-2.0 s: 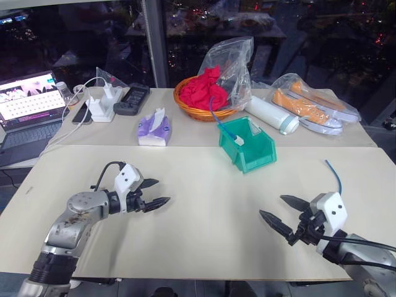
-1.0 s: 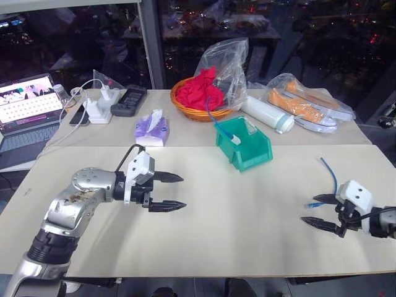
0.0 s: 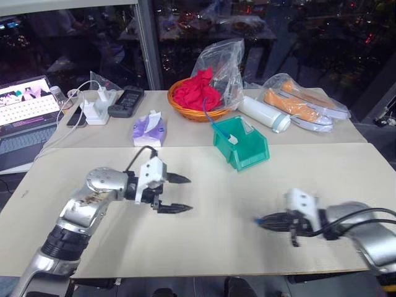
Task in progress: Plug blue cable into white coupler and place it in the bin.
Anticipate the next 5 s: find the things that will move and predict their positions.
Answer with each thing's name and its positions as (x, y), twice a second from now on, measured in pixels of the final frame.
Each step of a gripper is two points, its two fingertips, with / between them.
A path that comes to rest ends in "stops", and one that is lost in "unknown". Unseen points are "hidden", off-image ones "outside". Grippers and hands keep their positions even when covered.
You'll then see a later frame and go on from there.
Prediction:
blue network cable: (290, 214) (256, 209) (255, 210) (255, 210) (260, 205) (266, 199) (272, 192) (274, 188) (277, 183) (260, 164) (245, 148)
left gripper: (191, 181)/(193, 208) (205, 195)/(205, 221) (212, 205)/(212, 231) (221, 209)/(223, 226) (228, 209)/(229, 219) (237, 204)/(237, 212) (245, 199)/(245, 204) (219, 182)/(226, 192) (187, 161)/(201, 177) (135, 182)/(156, 188) (92, 194)/(118, 192)
right gripper: (259, 220)/(258, 224) (223, 218)/(223, 223) (218, 205)/(216, 228) (235, 190)/(227, 217) (241, 191)/(234, 211) (244, 193)/(239, 203) (246, 194)/(243, 196) (249, 192)/(246, 195) (251, 189)/(248, 192) (237, 182)/(234, 185) (223, 177)/(221, 180)

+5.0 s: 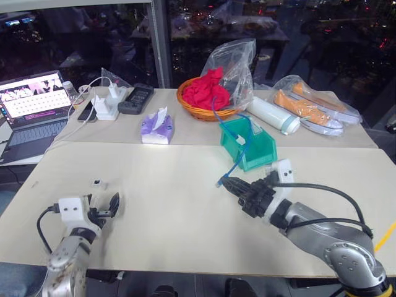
blue network cable: (245, 148) (220, 152) (228, 155) (243, 148) (267, 170) (257, 185) (254, 181) (252, 176) (250, 176) (246, 175) (249, 164)
white coupler: (98, 186) (98, 186) (115, 178) (222, 202) (227, 210) (226, 209) (226, 209) (227, 209) (229, 212) (228, 213) (236, 199)
left gripper: (92, 194)/(118, 192) (93, 184)/(115, 182) (112, 178)/(122, 178) (223, 200)/(224, 209) (226, 207)/(230, 216) (225, 205)/(230, 215) (225, 205)/(230, 215) (225, 205)/(231, 215) (227, 208)/(234, 217) (226, 210)/(233, 219) (219, 200)/(229, 211)
right gripper: (223, 177)/(221, 180) (221, 192)/(219, 197) (230, 194)/(228, 199) (239, 187)/(237, 191) (242, 190)/(239, 193) (239, 200)/(235, 203) (236, 197)/(233, 200) (235, 198)/(232, 201) (235, 200)/(233, 204) (234, 201)/(231, 205) (239, 184)/(235, 187)

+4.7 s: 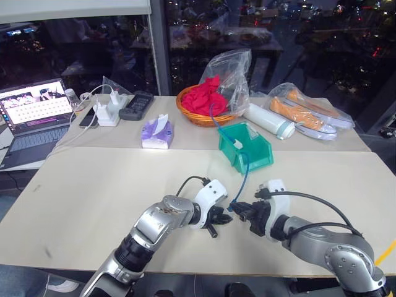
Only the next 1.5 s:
blue network cable: (245, 174) (251, 157) (257, 140) (260, 132)
white coupler: (228, 213) (241, 189) (254, 166) (260, 155)
left gripper: (226, 210)/(233, 219) (215, 194)/(226, 205) (203, 178)/(219, 192) (191, 162)/(209, 178)
right gripper: (233, 202)/(230, 205) (242, 172)/(239, 175) (251, 142)/(247, 145) (260, 121)/(257, 124)

